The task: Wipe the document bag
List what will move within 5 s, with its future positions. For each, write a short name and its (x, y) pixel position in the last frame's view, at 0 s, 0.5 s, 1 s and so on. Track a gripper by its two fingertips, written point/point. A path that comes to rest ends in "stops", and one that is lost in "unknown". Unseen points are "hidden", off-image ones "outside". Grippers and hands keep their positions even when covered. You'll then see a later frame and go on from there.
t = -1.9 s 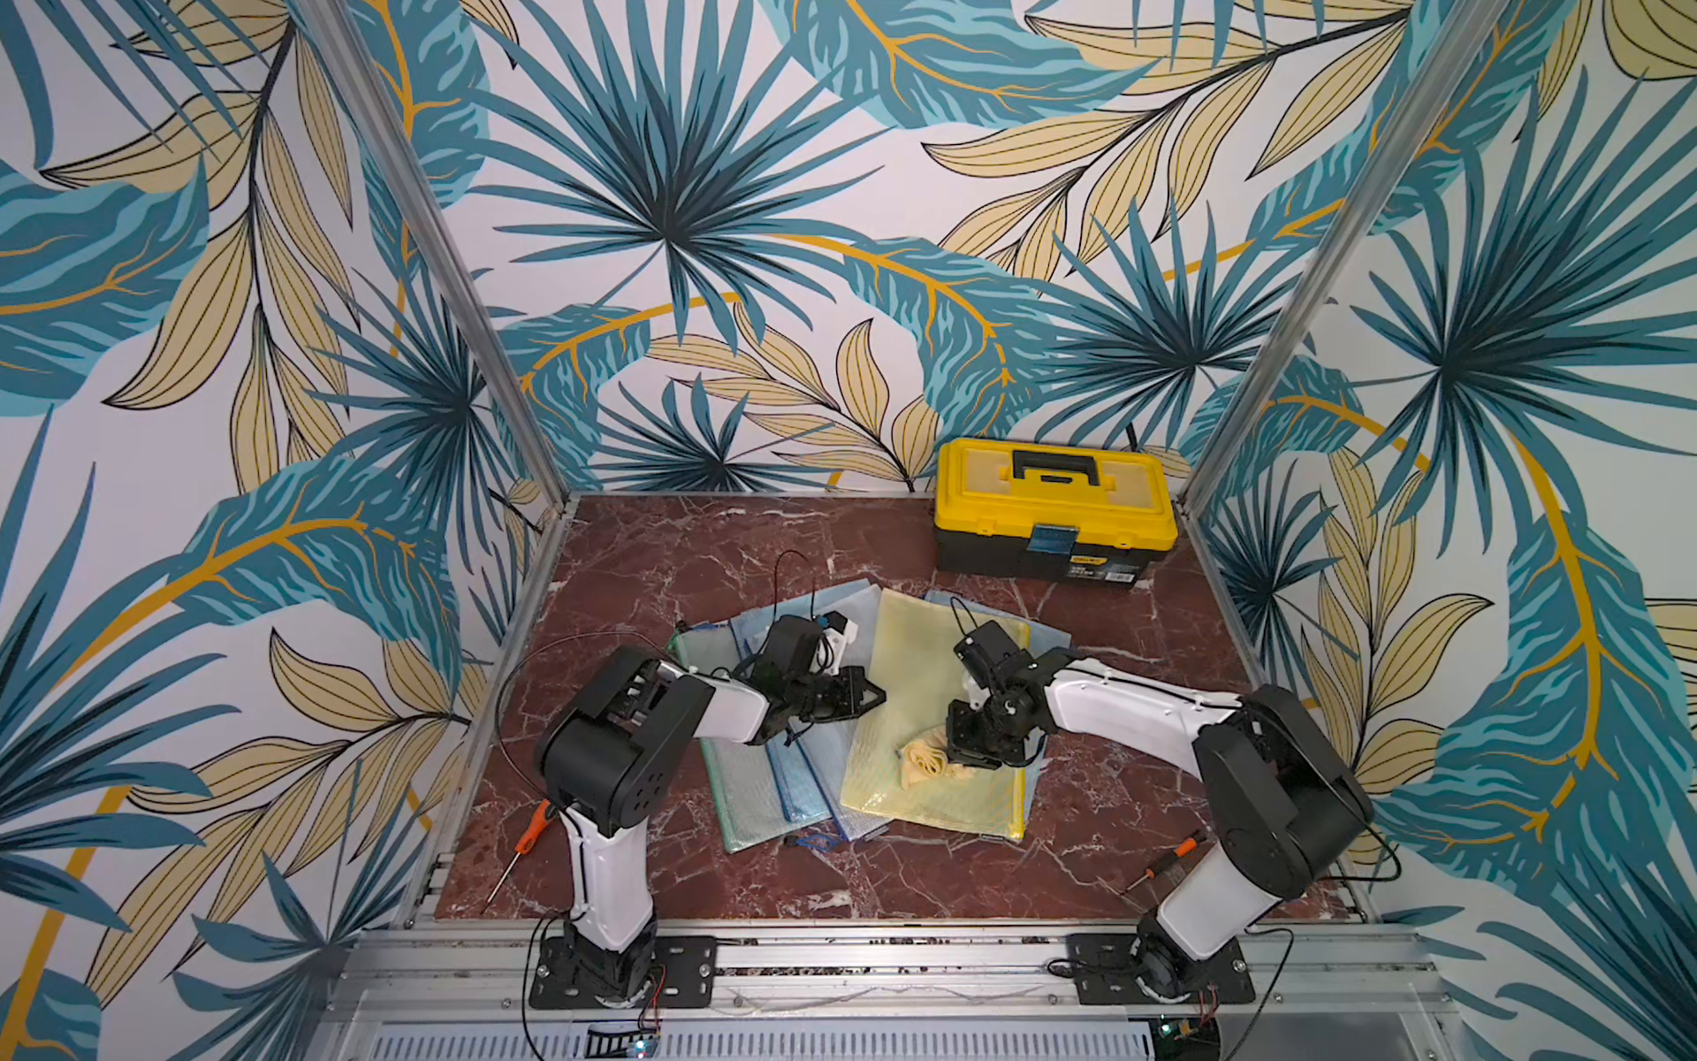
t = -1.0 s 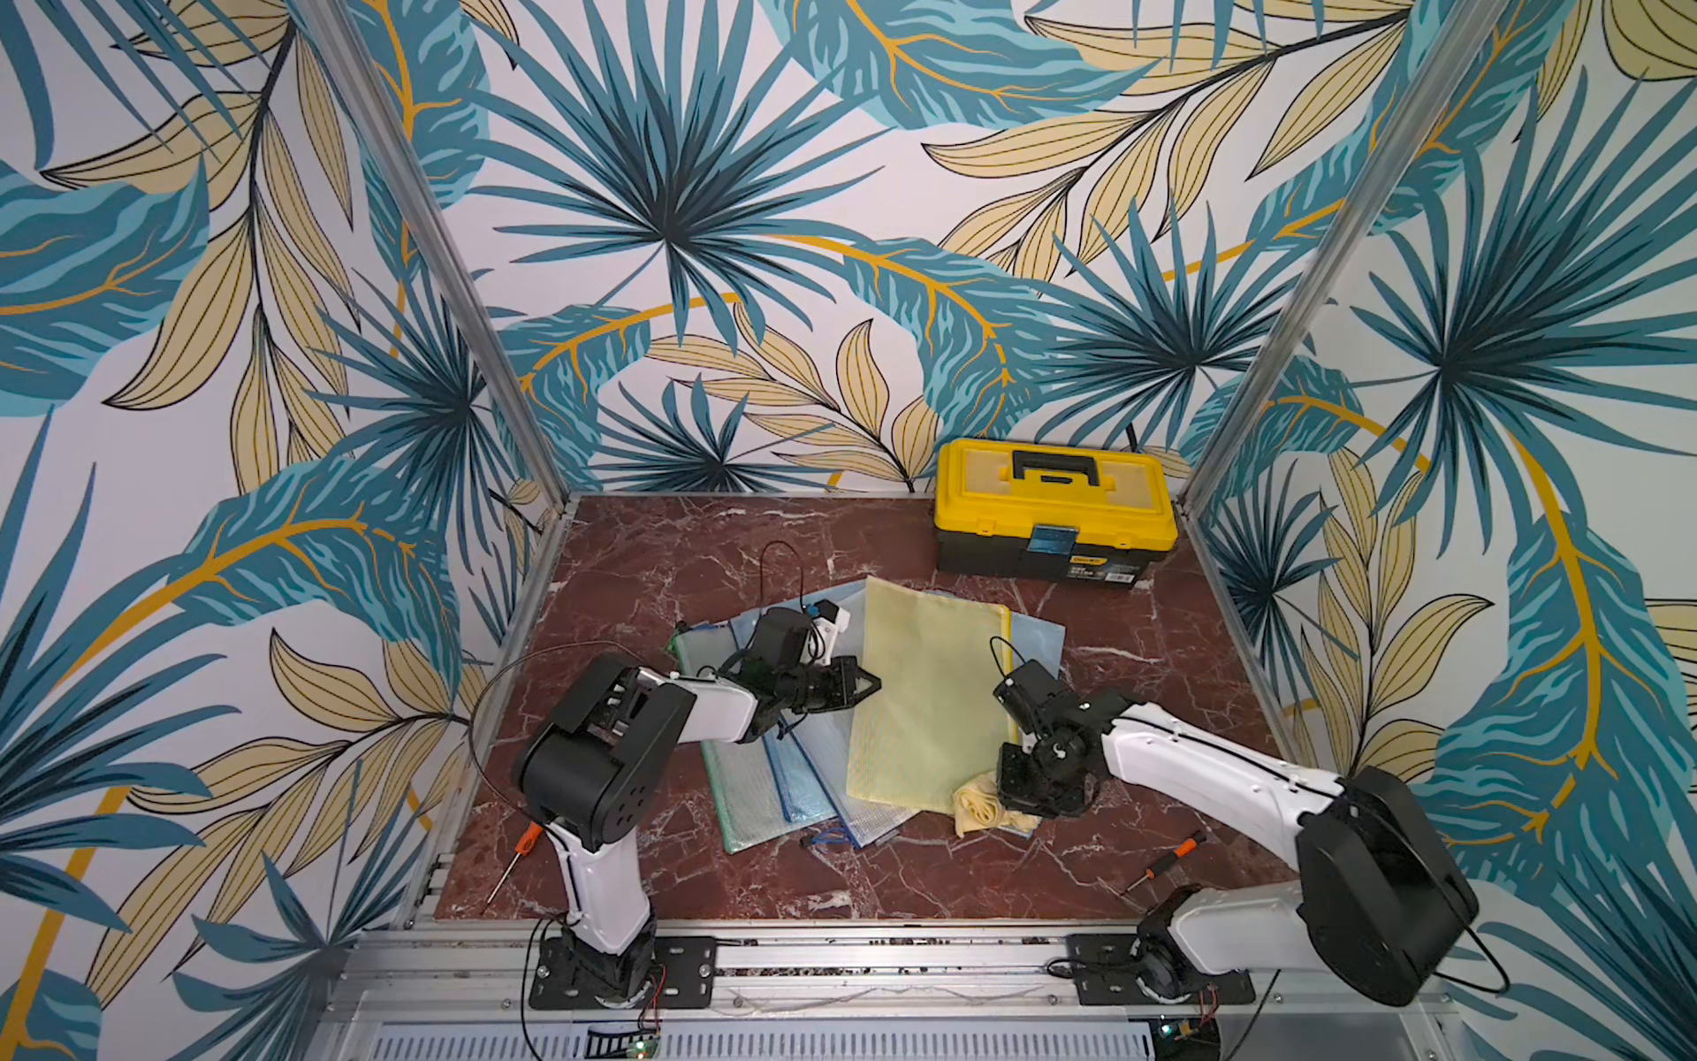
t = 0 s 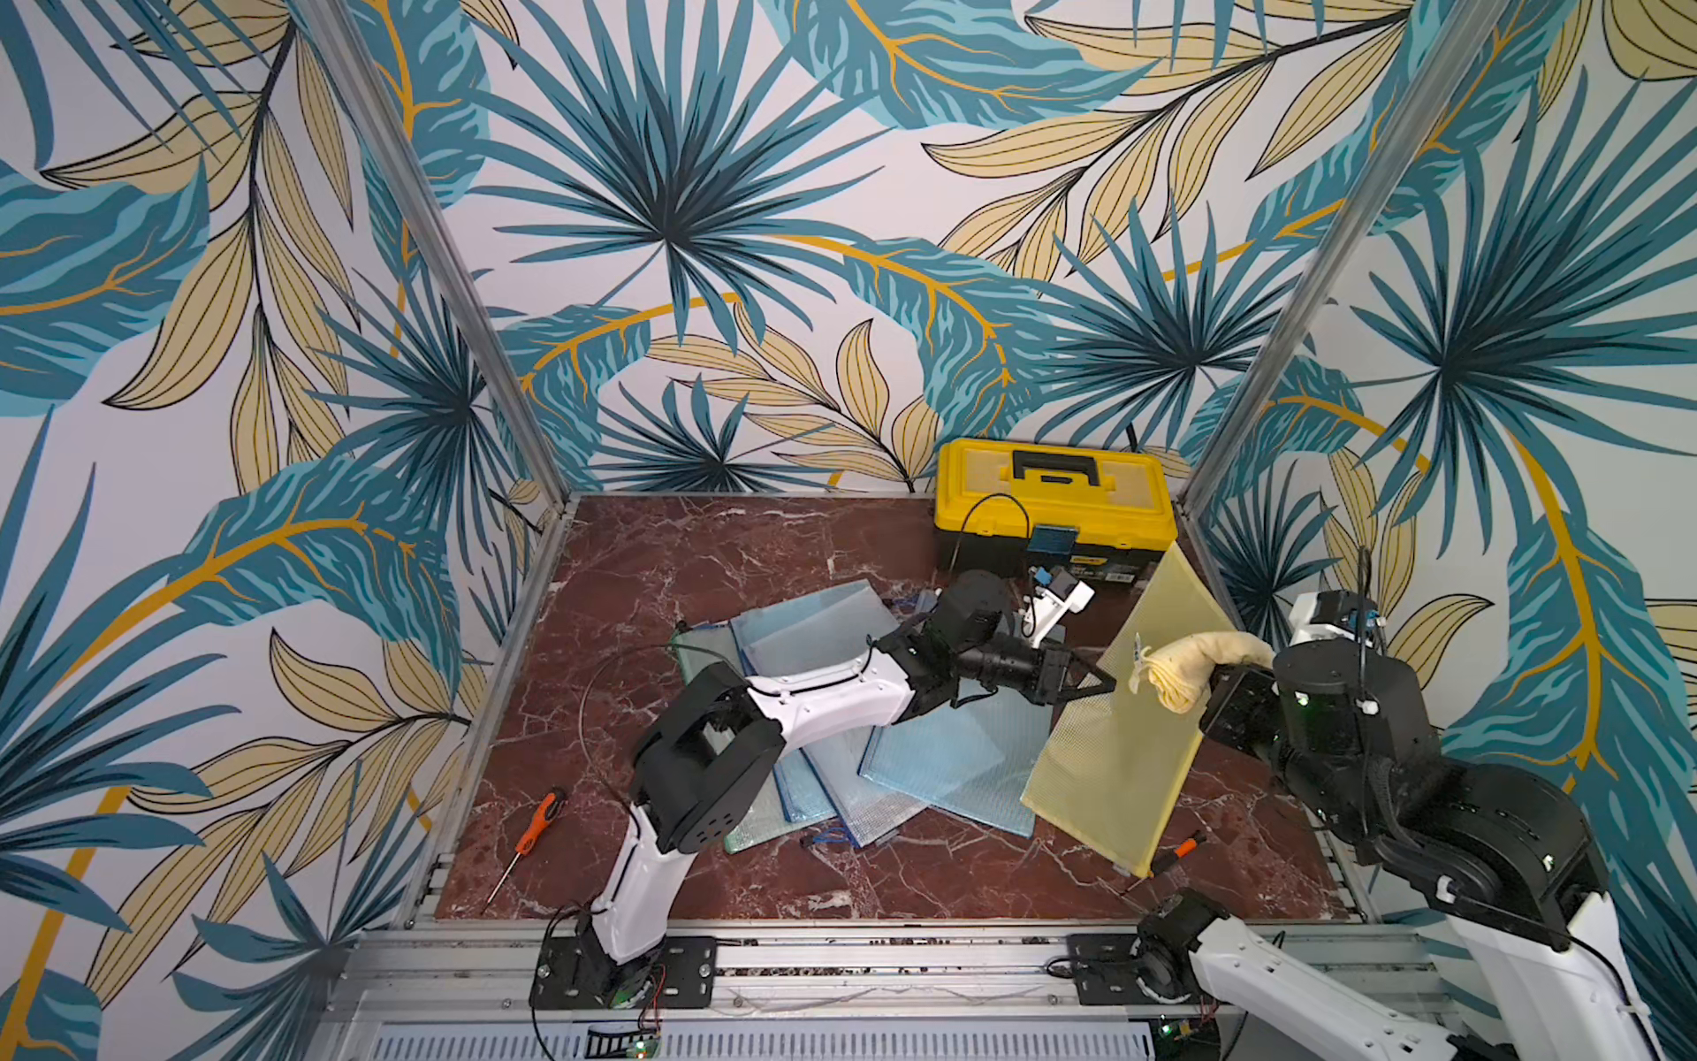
yellow document bag: (1130, 721) (1143, 793) stops
blue document bag: (963, 703) (963, 703) (963, 703) (963, 703) (945, 669) (928, 636) (862, 613) (841, 618) (902, 686) (939, 731) (939, 737)
yellow cloth: (1193, 666) (1156, 682) (1031, 716) (1005, 695) (1005, 695) (1005, 695) (1005, 687) (1002, 687) (987, 690) (950, 696) (892, 693)
robot's left gripper: (1110, 681)/(1112, 682) (1052, 686)/(1081, 690) (878, 634)/(915, 639) (886, 682)/(910, 687) (901, 701)/(902, 701) (890, 620)/(891, 620) (830, 606)/(831, 606) (847, 628)/(848, 629) (877, 689)/(878, 690) (865, 725)/(866, 725) (853, 743)/(854, 743)
robot's right gripper: (1215, 668)/(1224, 672) (1183, 682)/(1193, 685) (1060, 714)/(1068, 715) (1027, 699)/(1035, 702) (1025, 703)/(1032, 706) (1026, 700)/(1033, 702) (1023, 690)/(1030, 692) (1020, 687)/(1027, 689) (1012, 689)/(1019, 691) (968, 710)/(975, 711) (904, 687)/(910, 688)

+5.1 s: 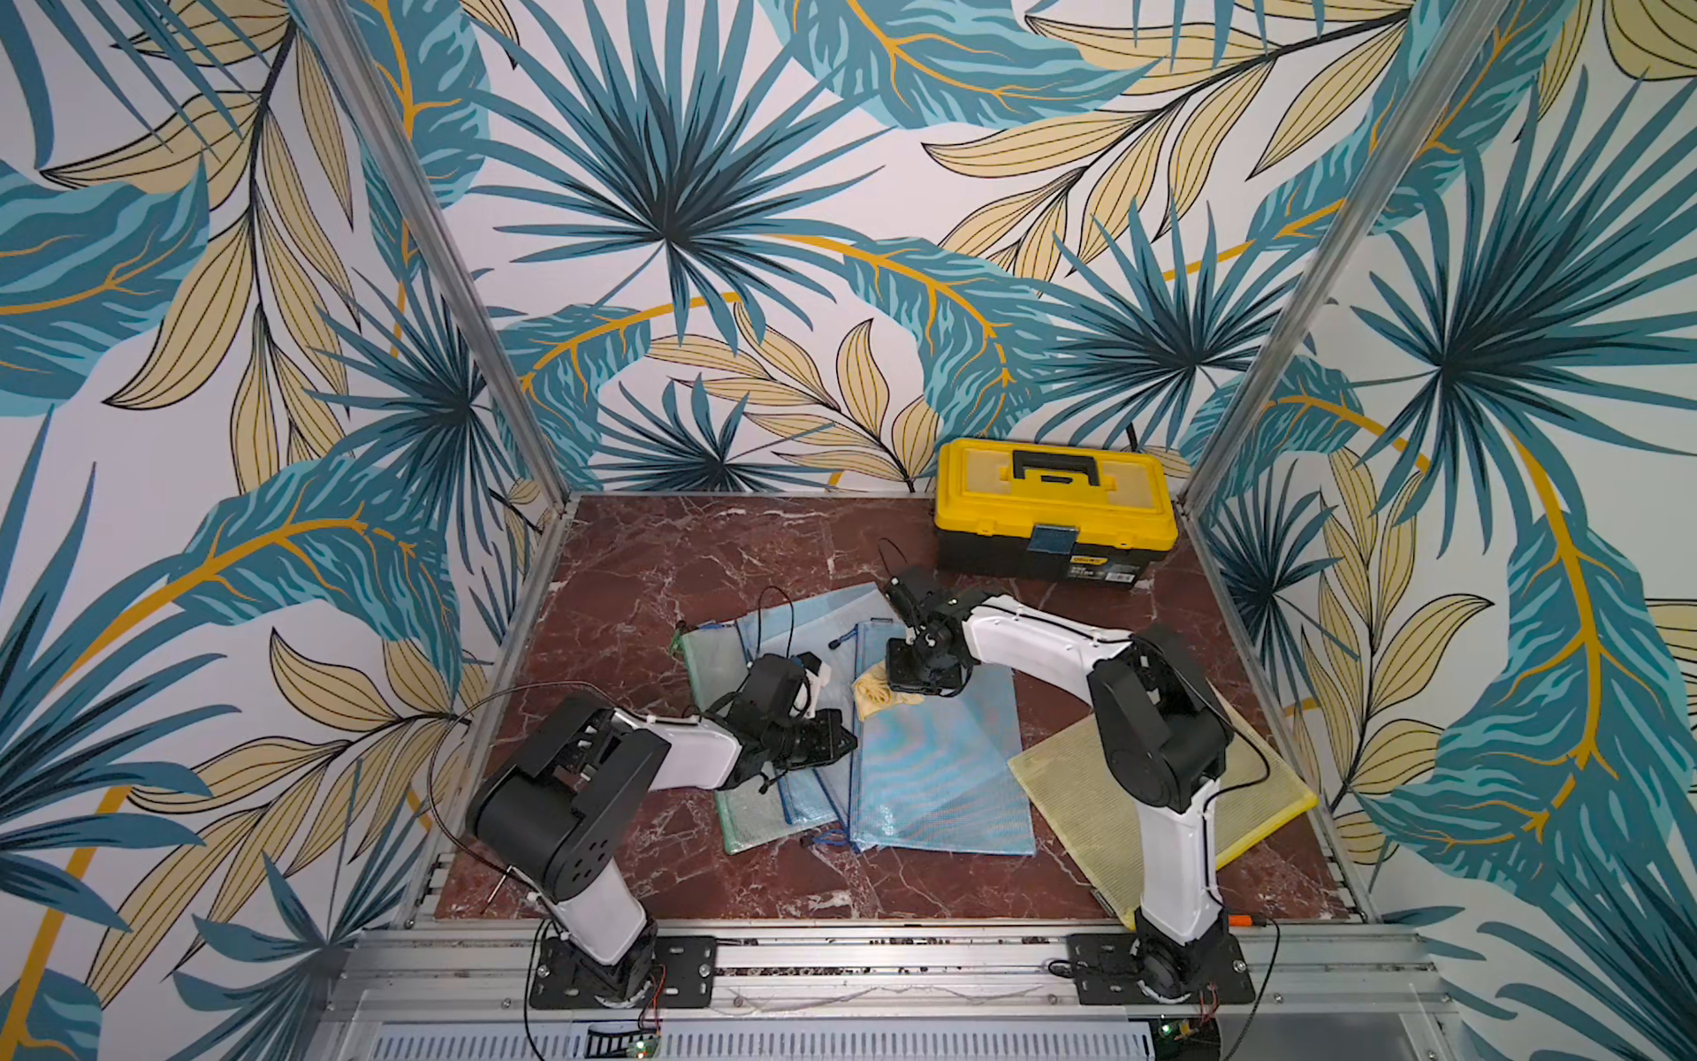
blue document bag: (939, 737) (939, 737) (931, 745) (928, 751) (928, 751) (927, 737) (925, 724) (927, 693) (919, 695) (898, 693) (813, 680)
yellow cloth: (883, 690) (923, 642) (923, 650) (899, 692) (978, 700) (956, 720) (933, 740) (880, 752) (878, 744) (958, 753) (968, 726)
robot's left gripper: (853, 743)/(854, 743) (853, 742)/(854, 741) (848, 739)/(848, 739) (847, 742)/(848, 742) (849, 738)/(850, 738) (851, 731)/(851, 731) (848, 713)/(849, 712) (851, 696)/(852, 696) (844, 709)/(845, 709) (835, 711)/(836, 710) (765, 653)/(766, 653)
robot's right gripper: (900, 684)/(907, 685) (939, 638)/(945, 639) (940, 648)/(946, 649) (917, 686)/(924, 687) (993, 704)/(999, 706) (927, 727)/(934, 728) (957, 737)/(964, 738) (913, 743)/(920, 744) (930, 725)/(937, 726) (980, 759)/(987, 762) (995, 734)/(1002, 737)

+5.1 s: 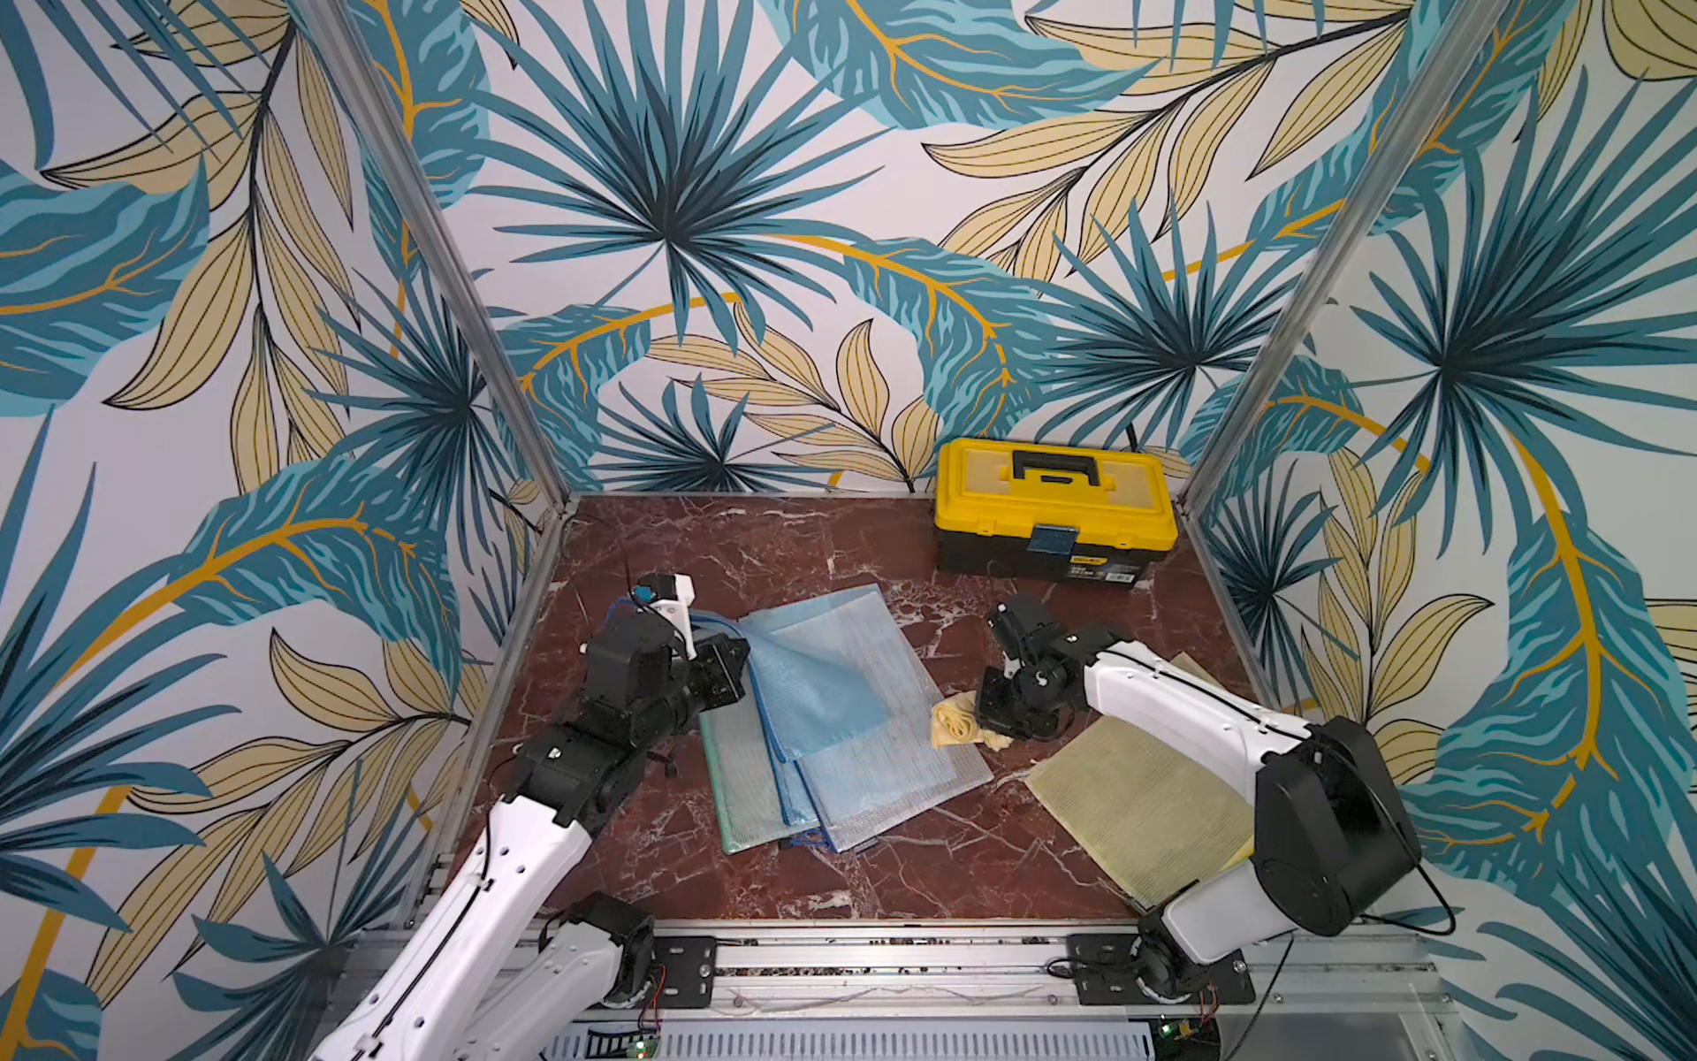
blue document bag: (793, 676) (754, 723) (742, 763) (777, 790) (801, 822) (801, 822) (801, 822) (801, 822) (801, 822) (803, 818) (807, 806)
yellow cloth: (965, 719) (856, 663) hidden (872, 710) (942, 675) (891, 706) (859, 684) (838, 696) (835, 708) stops
robot's left gripper: (744, 646)/(746, 646) (728, 687)/(729, 687) (743, 677)/(744, 676) (791, 692)/(792, 692) (833, 661)/(877, 665) (744, 704)/(803, 685) (734, 808)/(782, 773) (747, 849)/(793, 807) (739, 892)/(789, 839) (722, 904)/(778, 849) (727, 884)/(757, 845)
robot's right gripper: (983, 723)/(990, 726) (855, 653)/(862, 654) (734, 738)/(742, 738) (912, 689)/(920, 690) (983, 671)/(990, 673) (910, 700)/(917, 700) (872, 680)/(878, 679) (847, 684)/(852, 682) (844, 703)/(850, 702) stops

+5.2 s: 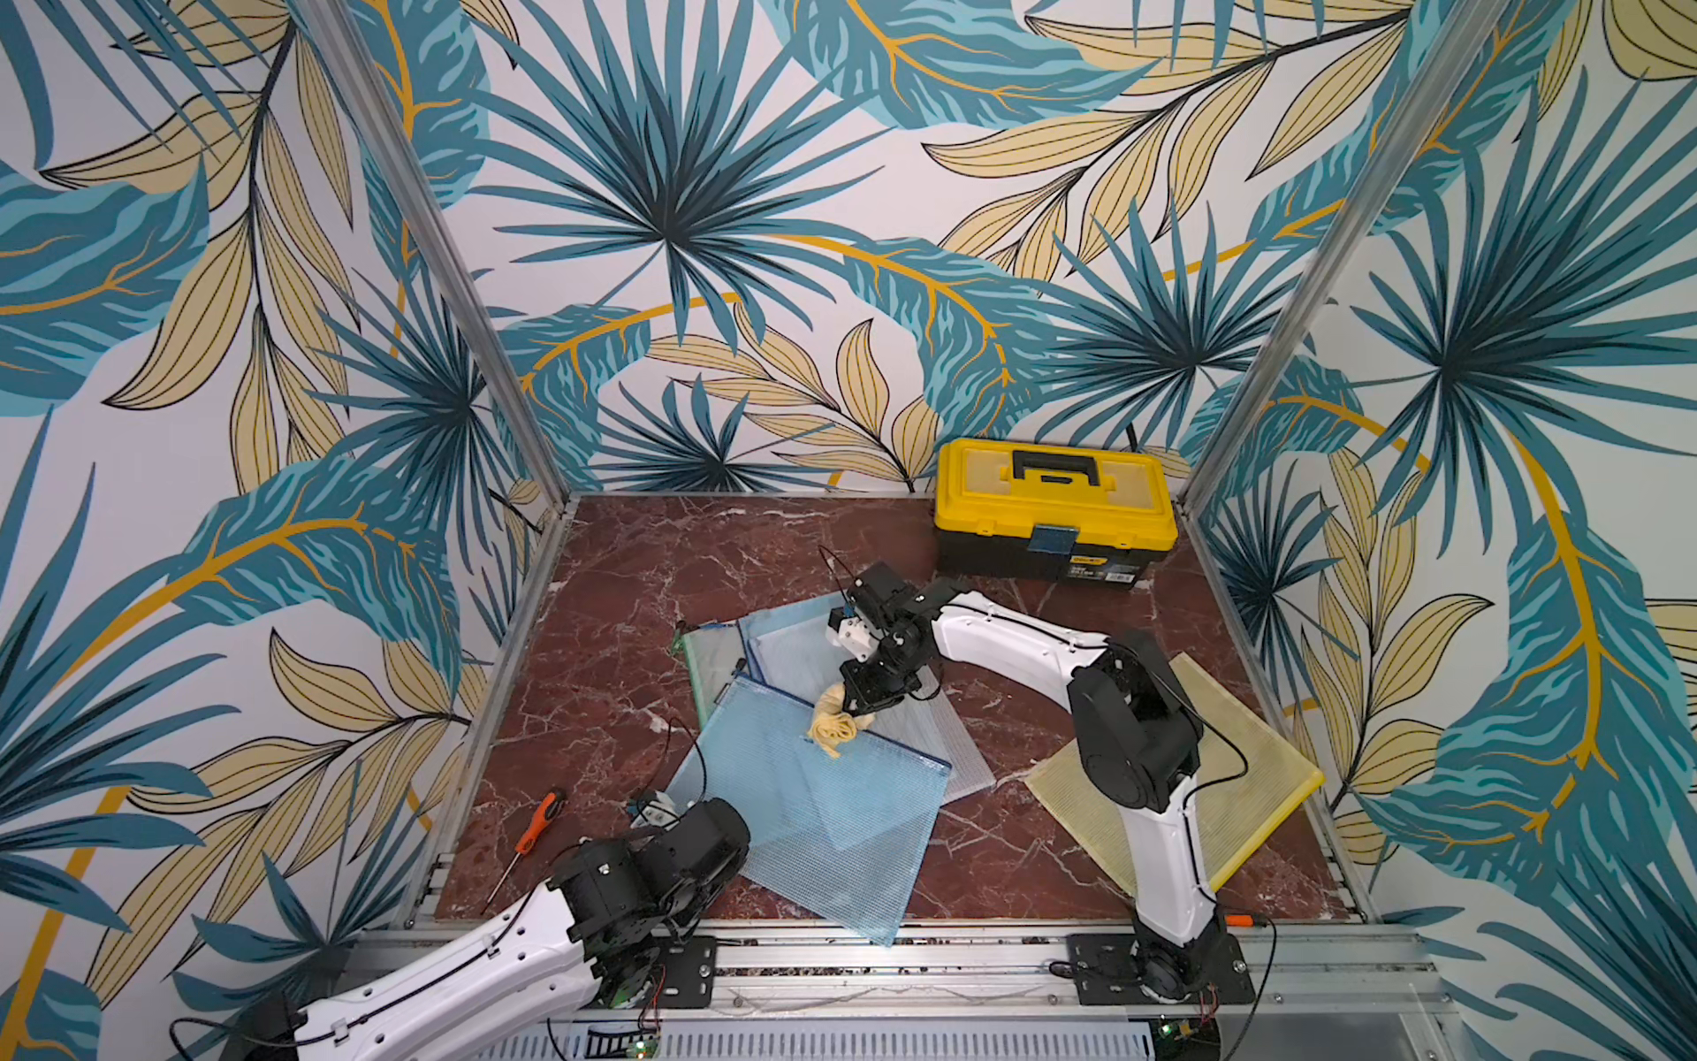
blue document bag: (809, 801) (809, 801) (809, 804) (809, 804) (806, 806) (804, 807) (846, 772) (907, 765) (936, 768) stops
yellow cloth: (838, 719) (838, 721) (841, 732) (841, 734) (841, 736) (847, 740) (899, 772) (899, 743) (881, 698) (894, 672) (912, 679)
robot's left gripper: (717, 868)/(735, 847) (711, 843)/(730, 820) (719, 865)/(740, 842) (728, 873)/(745, 851) (746, 849)/(750, 841) (728, 845)/(729, 844) (773, 776)/(774, 776) (848, 735)/(849, 734) (850, 756)/(851, 756) stops
robot's right gripper: (845, 713)/(851, 711) (845, 716)/(851, 714) (850, 728)/(855, 726) (849, 730)/(854, 729) (849, 730)/(854, 728) (854, 732)/(860, 730) (911, 766)/(917, 765) (925, 759)/(932, 759) (897, 679)/(904, 680) (943, 669)/(949, 671) (859, 682)/(866, 682)

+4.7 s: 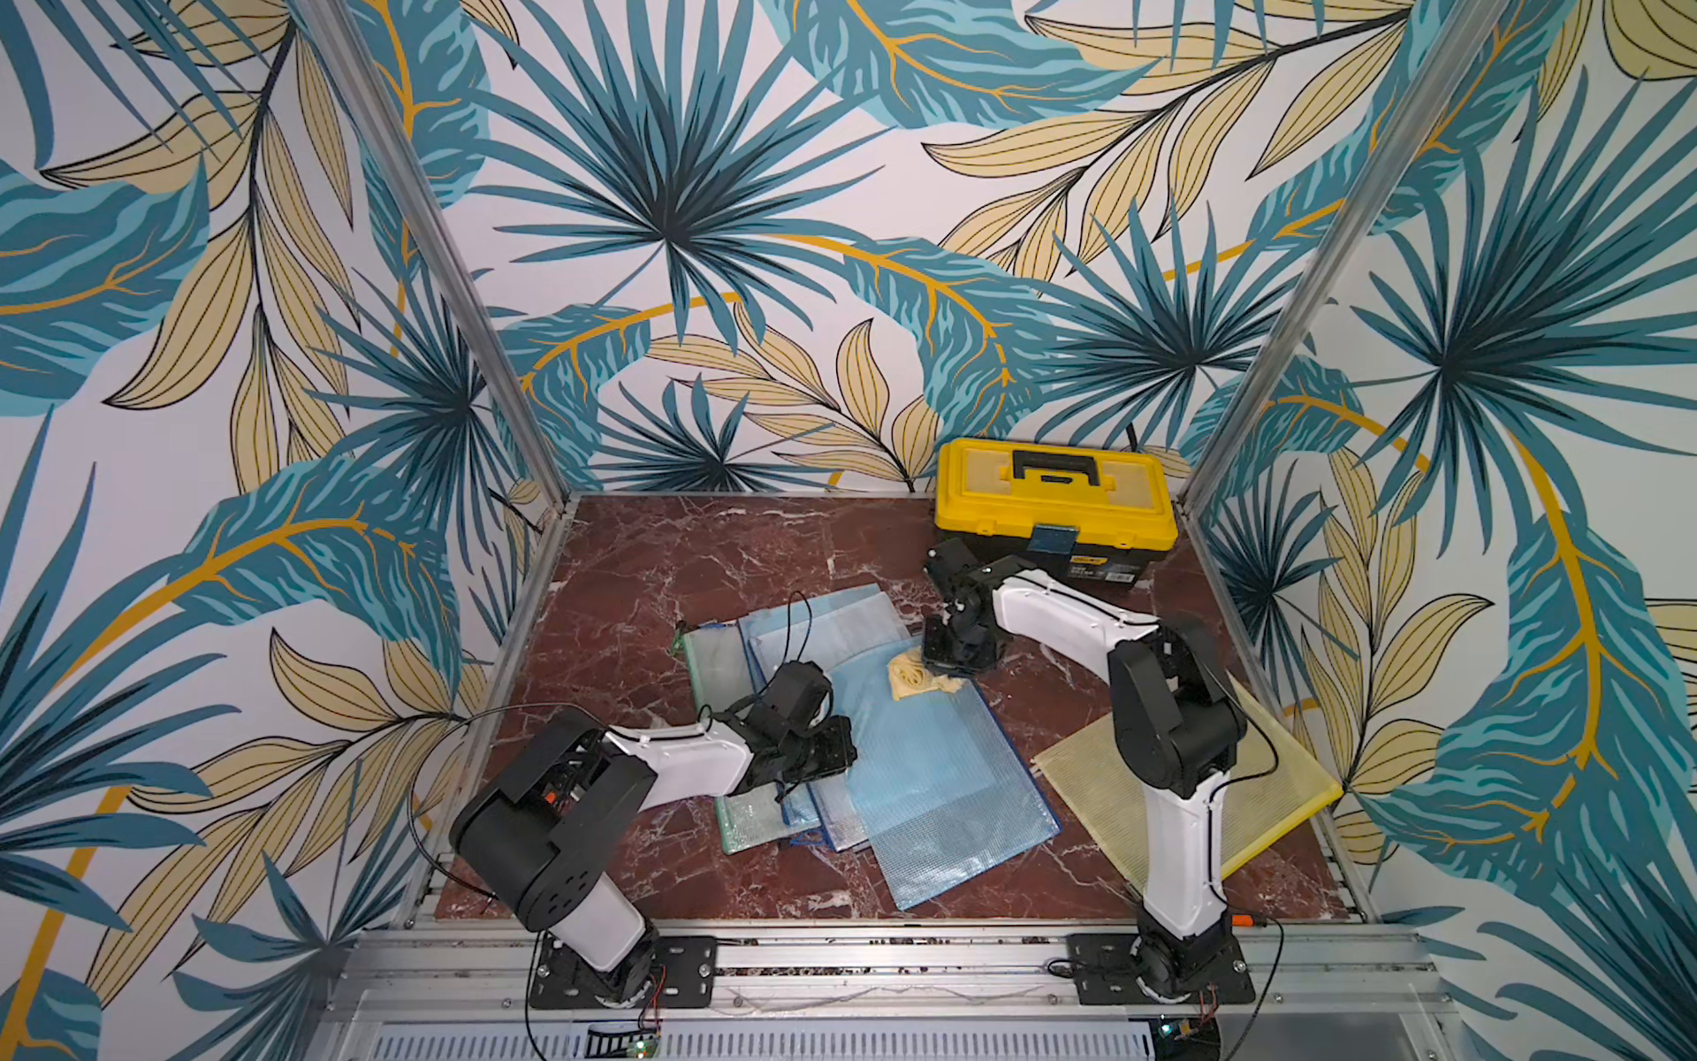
blue document bag: (936, 772) (935, 769) (933, 767) (929, 771) (930, 772) (931, 772) (931, 770) (924, 764) (912, 749) (903, 733) (902, 730)
yellow cloth: (920, 674) (918, 682) (927, 691) (917, 717) (915, 724) (894, 734) (917, 741) (924, 758) (885, 781) (880, 792) (913, 796)
robot's left gripper: (852, 754)/(853, 754) (854, 754)/(855, 754) (845, 746)/(855, 743) (831, 745)/(846, 739) (830, 761)/(845, 753) (839, 768)/(841, 767) (841, 763)/(841, 762) (833, 756)/(834, 756) (814, 741)/(815, 740) stops
robot's right gripper: (935, 671)/(942, 673) (876, 669)/(883, 671) (944, 697)/(950, 699) (938, 715)/(945, 716) (931, 723)/(938, 725) (927, 722)/(934, 724) (908, 751)/(914, 752) (915, 761)/(922, 762) (983, 768)/(990, 770) (894, 798)/(901, 799) (949, 793)/(957, 794)

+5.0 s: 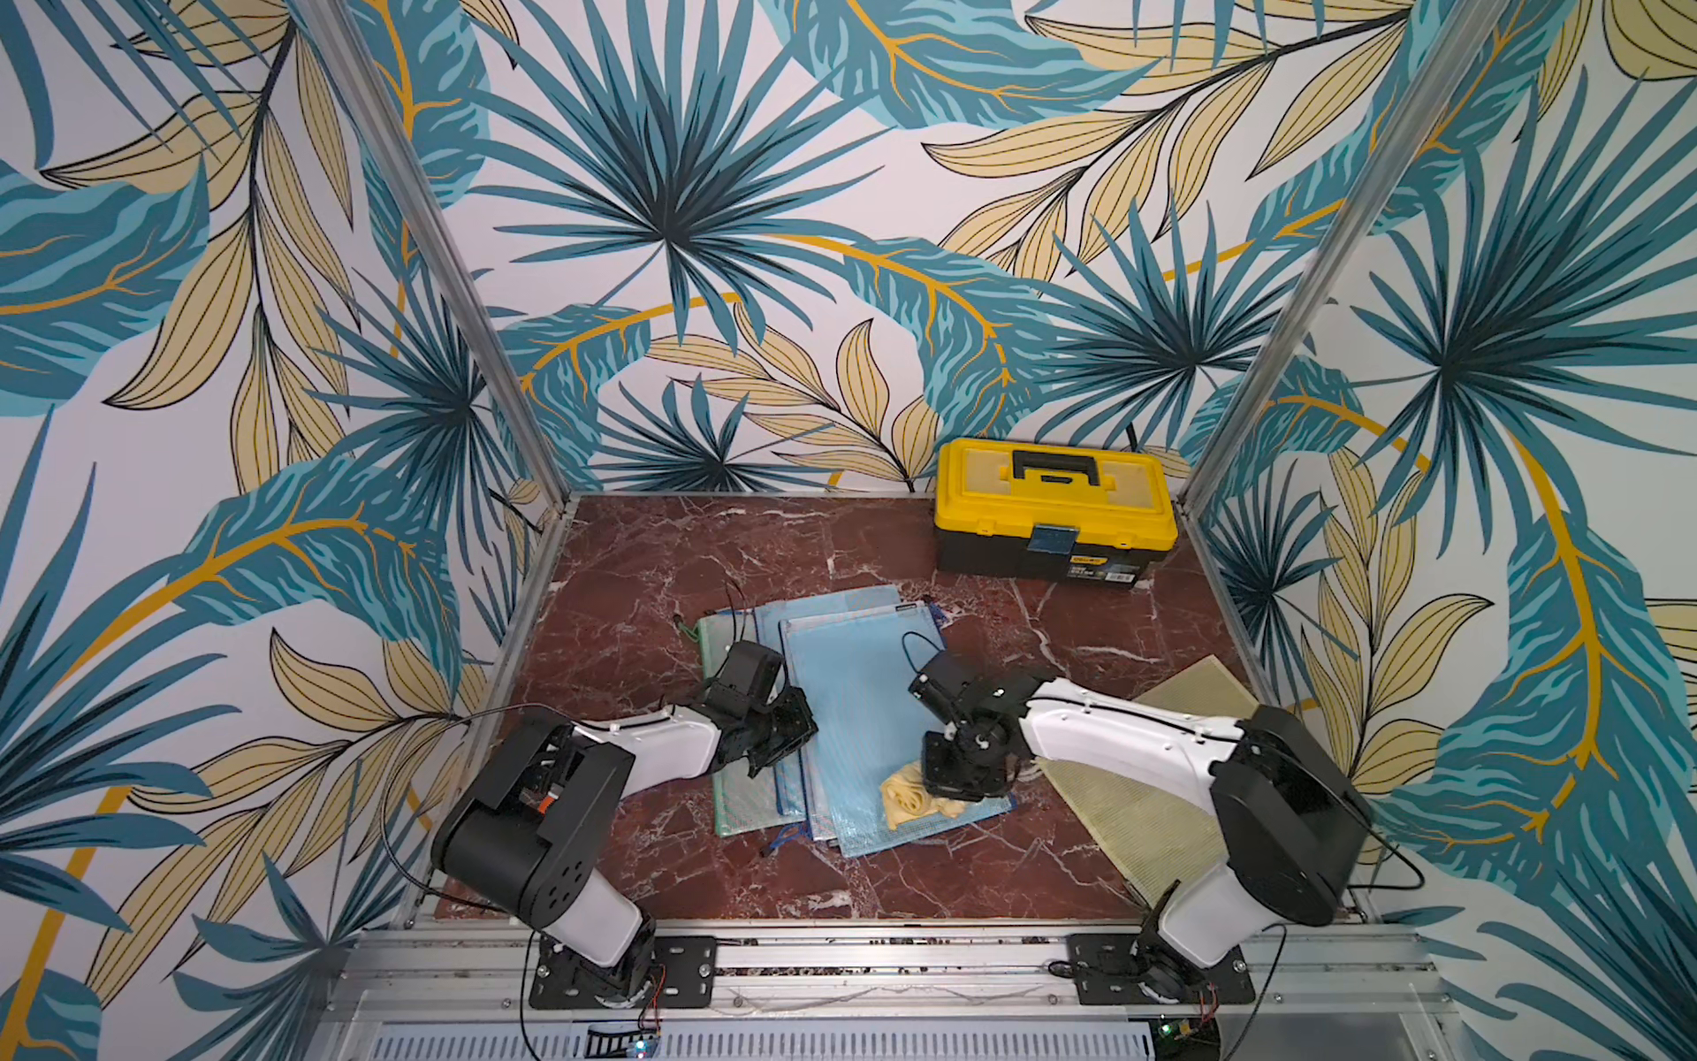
blue document bag: (901, 729) (901, 729) (909, 700) (1005, 700) (1072, 695) (1096, 713) (1111, 724) stops
yellow cloth: (915, 796) (941, 806) (989, 690) (1119, 649) (1139, 655) (1052, 677) (947, 703) (913, 709) (896, 720) (870, 735) (870, 737)
robot's left gripper: (814, 728)/(814, 728) (816, 727)/(817, 727) (856, 678)/(856, 677) (994, 667)/(994, 668) (1107, 645)/(1107, 645) (943, 655)/(991, 658) (784, 695)/(840, 688) (789, 726)/(827, 720) (807, 727)/(815, 725) stops
robot's right gripper: (935, 793)/(942, 794) (964, 807)/(972, 808) (1008, 692)/(1016, 695) (1153, 649)/(1161, 653) (1202, 650)/(1210, 654) (1129, 664)/(1138, 667) (969, 701)/(977, 701) (937, 703)/(945, 704) (925, 717)/(932, 718) (886, 732)/(893, 732) (887, 735)/(894, 735)

